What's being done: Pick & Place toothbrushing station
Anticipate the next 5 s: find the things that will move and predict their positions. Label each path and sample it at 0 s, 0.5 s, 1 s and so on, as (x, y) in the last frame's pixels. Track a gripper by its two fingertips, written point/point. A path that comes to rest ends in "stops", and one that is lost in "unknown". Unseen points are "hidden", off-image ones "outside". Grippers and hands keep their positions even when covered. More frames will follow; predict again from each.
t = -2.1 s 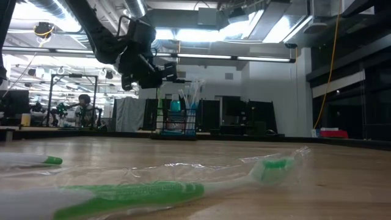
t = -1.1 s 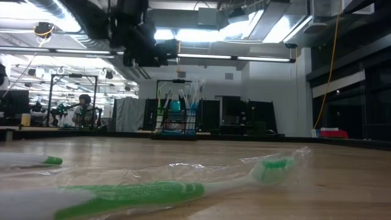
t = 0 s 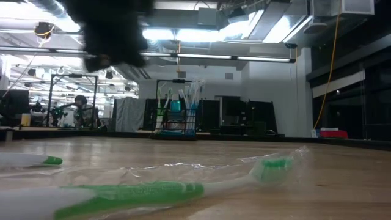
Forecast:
plastic-wrapped green and white toothbrush: (147, 189) (147, 189) (146, 183) (146, 176) (154, 154) (199, 71) (170, 47) (172, 57) (169, 75) (165, 94) (162, 109)
robot's left gripper: (142, 65)/(144, 52) (209, 106)/(213, 93) (253, 121)/(268, 106) (276, 167)/(299, 155) (281, 165)/(283, 165) (242, 60)/(242, 60) (194, 22)/(194, 22) (193, 30)/(193, 30) (172, 51)/(172, 51) (176, 57)/(176, 57) (177, 77)/(177, 77)
robot's right gripper: outside outside outside outside outside outside outside (379, 40)/(368, 50) (363, 51)/(354, 60) (354, 60)/(347, 68) (353, 76)/(347, 82)

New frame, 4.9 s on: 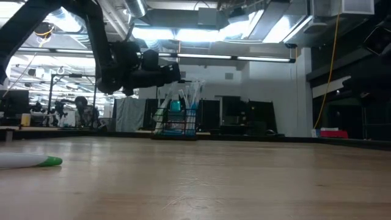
green and white toothbrush: (28, 160) (28, 160) (28, 160) (28, 160) (28, 160) (28, 160) (28, 160) (28, 161) (27, 161) (94, 147) (161, 133)
robot's left gripper: (178, 74)/(178, 74) (166, 75)/(166, 75) (158, 76)/(161, 75) (149, 76)/(151, 71) (35, 63)/(28, 52) (15, 120)/(13, 109) (12, 155)/(12, 151) (9, 155)/(10, 150) (7, 171)/(8, 170) (177, 116)/(178, 115) (196, 56)/(199, 53)
robot's right gripper: (353, 73)/(346, 80) (350, 82)/(344, 88) (357, 83)/(351, 90) (361, 82)/(355, 90) (365, 75)/(360, 85) (373, 60)/(367, 71) (380, 36)/(373, 49) (386, 33)/(378, 47) (387, 31)/(379, 45) (386, 27)/(378, 41) outside/(382, 32)

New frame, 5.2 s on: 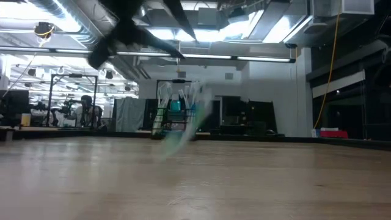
green and white toothbrush: (188, 127) (211, 147) (229, 164) (229, 164) (228, 164) (227, 164) (226, 164) hidden hidden hidden (172, 55)
robot's left gripper: (187, 57)/(198, 43) (141, 61)/(167, 29) (161, 92)/(168, 75) (215, 88)/(198, 89) (222, 49)/(180, 51) (227, 148)/(185, 158) (226, 164)/(178, 178) (231, 168)/(230, 168) (326, 49)/(326, 49) outside outside
robot's right gripper: outside/(388, 29) outside/(390, 29) outside/(384, 32) (383, 21)/(375, 35) (372, 28)/(366, 41) (374, 28)/(368, 42) (359, 34)/(355, 46) (359, 35)/(355, 47) (358, 35)/(354, 47) (359, 40)/(355, 51) (361, 44)/(357, 55)

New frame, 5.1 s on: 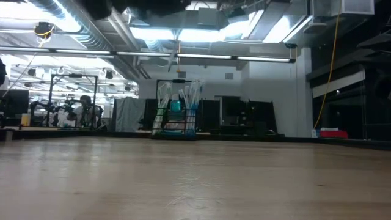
green and white toothbrush: (172, 55) (166, 66) (161, 76) (160, 90) (161, 107) stops
robot's left gripper: (186, 6)/(186, 6) (164, 34)/(164, 34) (163, 51)/(163, 51) (162, 62)/(162, 62) (166, 72)/(166, 72) (161, 80)/(162, 80) (177, 11)/(179, 9) outside (139, 34)/(139, 33) (133, 67)/(133, 66) (130, 71)/(130, 70)
robot's right gripper: (363, 43)/(359, 55) (363, 43)/(359, 55) (363, 44)/(360, 56) (361, 49)/(358, 61) (361, 49)/(358, 61) (362, 49)/(359, 61) outside outside (342, 40)/(336, 46) (340, 59)/(336, 66) (340, 59)/(336, 66)

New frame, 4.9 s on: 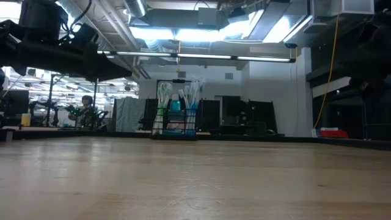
robot's left gripper: (132, 74)/(132, 74) (116, 41)/(116, 40) (109, 45)/(109, 44) (108, 42)/(108, 41) (107, 56)/(107, 55) (107, 53)/(107, 52) (107, 52)/(106, 51) (107, 55)/(107, 54) (99, 46)/(97, 45) stops
robot's right gripper: (339, 59)/(336, 67) (317, 55)/(316, 63) (303, 64)/(305, 70) (307, 69)/(309, 74) (305, 72)/(308, 77) (298, 69)/(300, 73) (321, 54)/(316, 61) (328, 53)/(320, 58) stops

